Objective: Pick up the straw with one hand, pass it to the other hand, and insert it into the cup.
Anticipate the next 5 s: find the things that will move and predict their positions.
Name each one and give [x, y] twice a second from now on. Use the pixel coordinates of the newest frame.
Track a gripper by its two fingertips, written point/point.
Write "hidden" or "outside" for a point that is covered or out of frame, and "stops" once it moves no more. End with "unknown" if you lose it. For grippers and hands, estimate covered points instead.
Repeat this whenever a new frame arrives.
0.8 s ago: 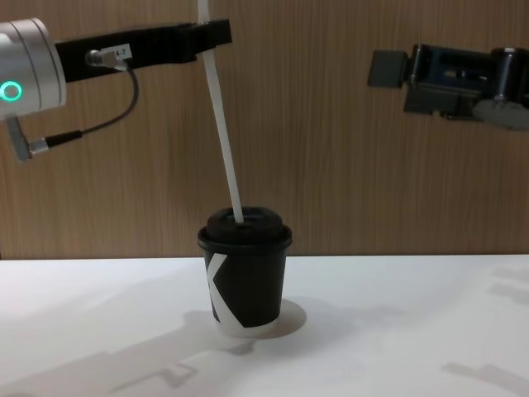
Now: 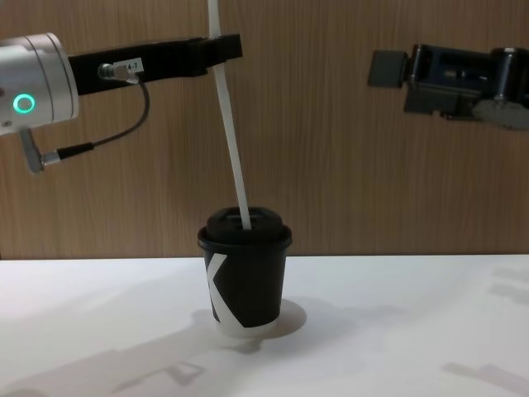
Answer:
white straw: [227, 116] [227, 122] [231, 153] [234, 185] [238, 217] stops
left gripper: [237, 45]/[231, 47] [237, 53]/[231, 54] [243, 53]/[235, 56] [249, 53]/[238, 58] [255, 53]/[241, 60] [240, 14]/[229, 21] [212, 0]/[207, 0] [194, 0]/[192, 0] [186, 0]/[185, 0] [184, 0]/[182, 0] [182, 0]/[180, 0]

